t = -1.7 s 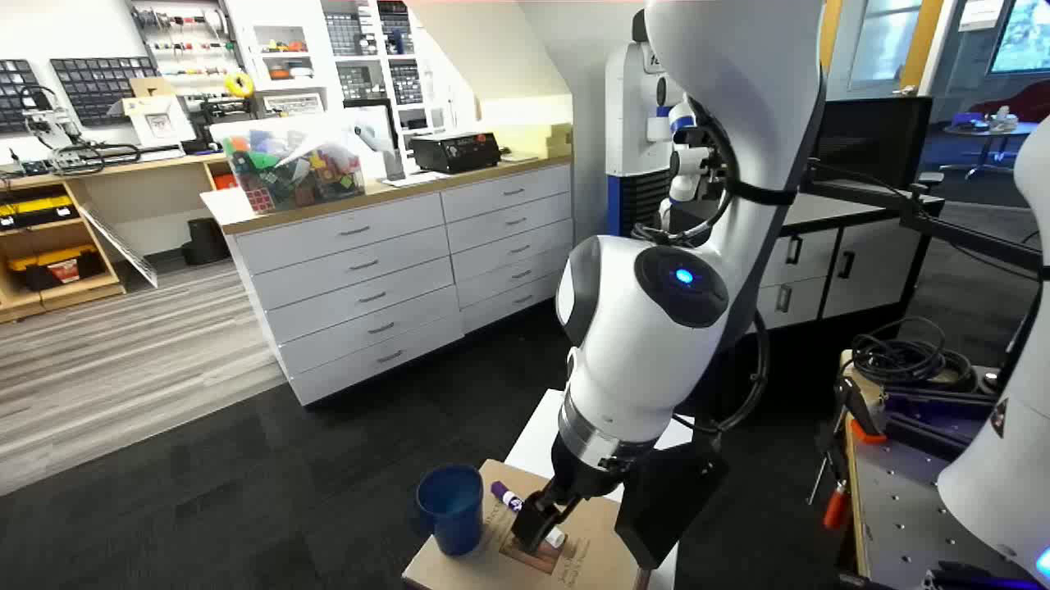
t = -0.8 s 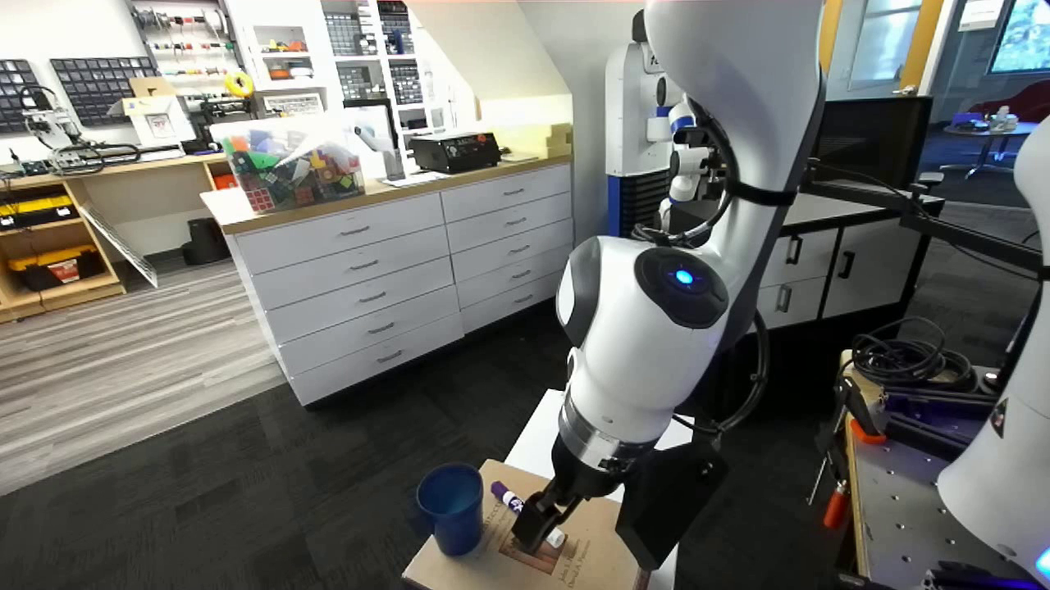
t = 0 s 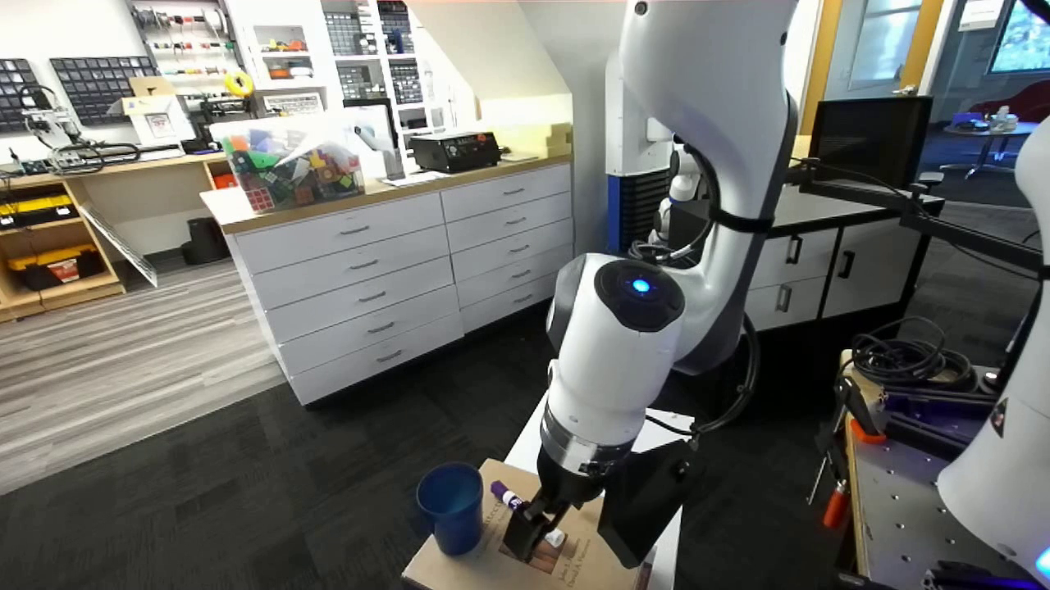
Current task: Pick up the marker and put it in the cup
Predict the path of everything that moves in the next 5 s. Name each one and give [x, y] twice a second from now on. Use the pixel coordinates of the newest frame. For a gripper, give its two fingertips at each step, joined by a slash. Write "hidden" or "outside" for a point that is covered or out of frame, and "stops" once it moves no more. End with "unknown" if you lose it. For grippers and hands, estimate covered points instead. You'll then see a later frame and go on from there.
gripper: [572, 508]/[526, 556] [575, 514]/[530, 560] [566, 523]/[519, 574] [543, 489]/[494, 545] [552, 469]/[502, 519] [563, 469]/[514, 517] [575, 489]/[529, 540] [573, 498]/[527, 549] [565, 498]/[522, 549] [561, 507]/[520, 559] [558, 513]/[527, 553]

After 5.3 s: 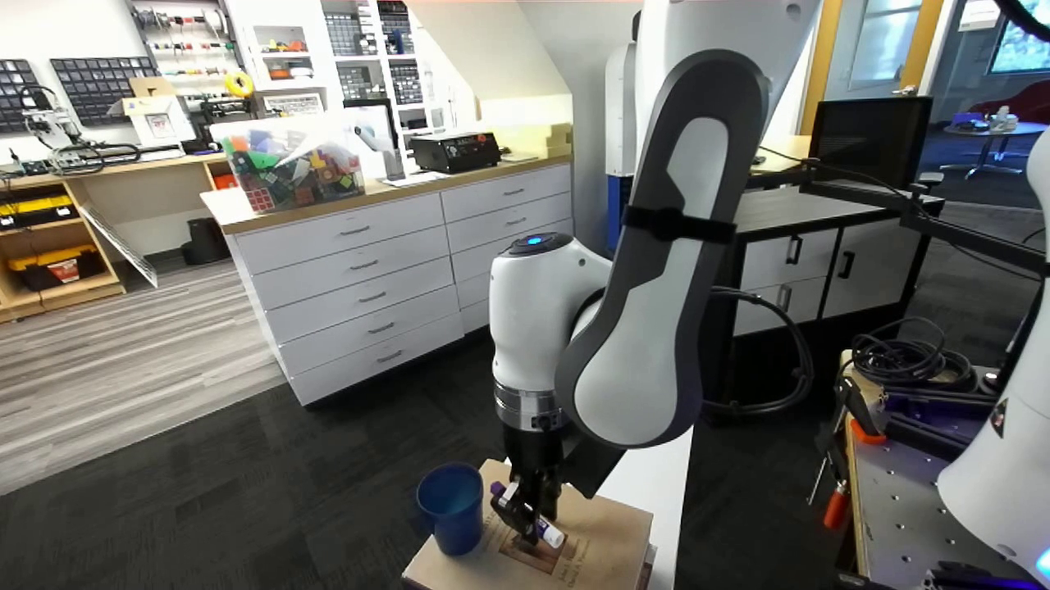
purple and white marker: [528, 513] [523, 515] [514, 495] [503, 455] [506, 427] [505, 424] [511, 416] [526, 412] [540, 428] [524, 449] [509, 467]
gripper: [547, 515]/[529, 537] [541, 520]/[533, 531] [533, 500]/[524, 510] [522, 460]/[514, 469] [529, 429]/[522, 438] [523, 427]/[515, 437] [529, 413]/[520, 424] [557, 413]/[548, 425] [562, 422]/[554, 436] [539, 438]/[532, 454] [527, 452]/[523, 467]

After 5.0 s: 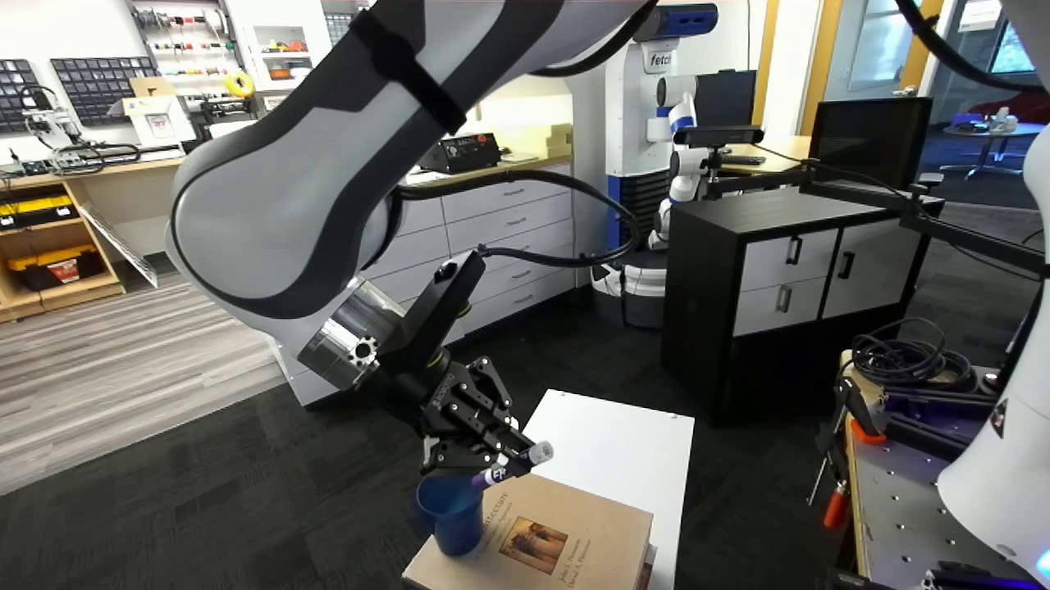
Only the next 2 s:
purple and white marker: [509, 467] [485, 458] [473, 454] [480, 471] [467, 494]
gripper: [527, 452]/[523, 467] [492, 436]/[490, 450] [490, 429]/[489, 444] [499, 446]/[498, 460] [491, 441]/[488, 481]

